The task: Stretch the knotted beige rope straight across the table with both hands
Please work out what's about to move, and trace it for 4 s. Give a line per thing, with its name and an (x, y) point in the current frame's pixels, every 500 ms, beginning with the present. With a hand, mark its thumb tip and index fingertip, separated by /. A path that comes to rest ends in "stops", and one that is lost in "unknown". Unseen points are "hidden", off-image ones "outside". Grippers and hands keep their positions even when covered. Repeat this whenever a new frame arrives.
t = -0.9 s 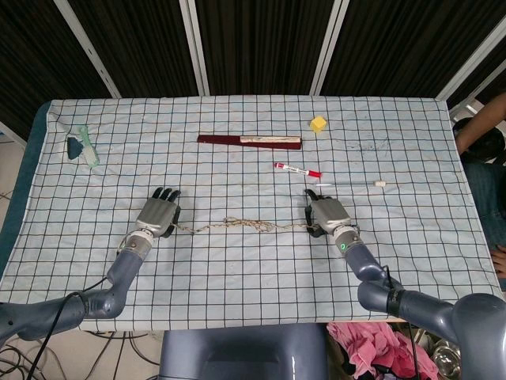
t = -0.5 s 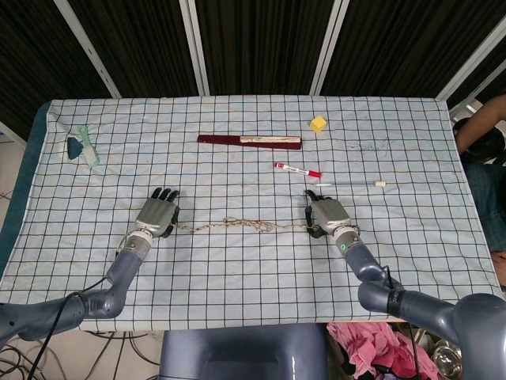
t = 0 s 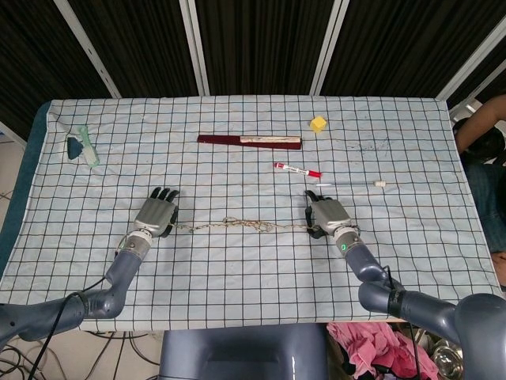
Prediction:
beige rope: (245, 225) (246, 223) (246, 219) (247, 213) (253, 209) (256, 209) (259, 218) stops
left robot hand: (172, 226)/(174, 222) (168, 223)/(170, 219) (159, 216)/(162, 213) (141, 207)/(143, 204) (120, 204)/(122, 200) (109, 205)/(111, 201) (110, 215)/(111, 202) (112, 221)/(117, 181) (109, 217)/(113, 167)
right robot hand: (308, 229)/(310, 225) (312, 227)/(313, 223) (323, 222)/(324, 218) (348, 215)/(350, 211) (379, 212)/(381, 208) (394, 213)/(396, 209) (393, 221)/(392, 215) (396, 231)/(394, 195) (420, 214)/(425, 163)

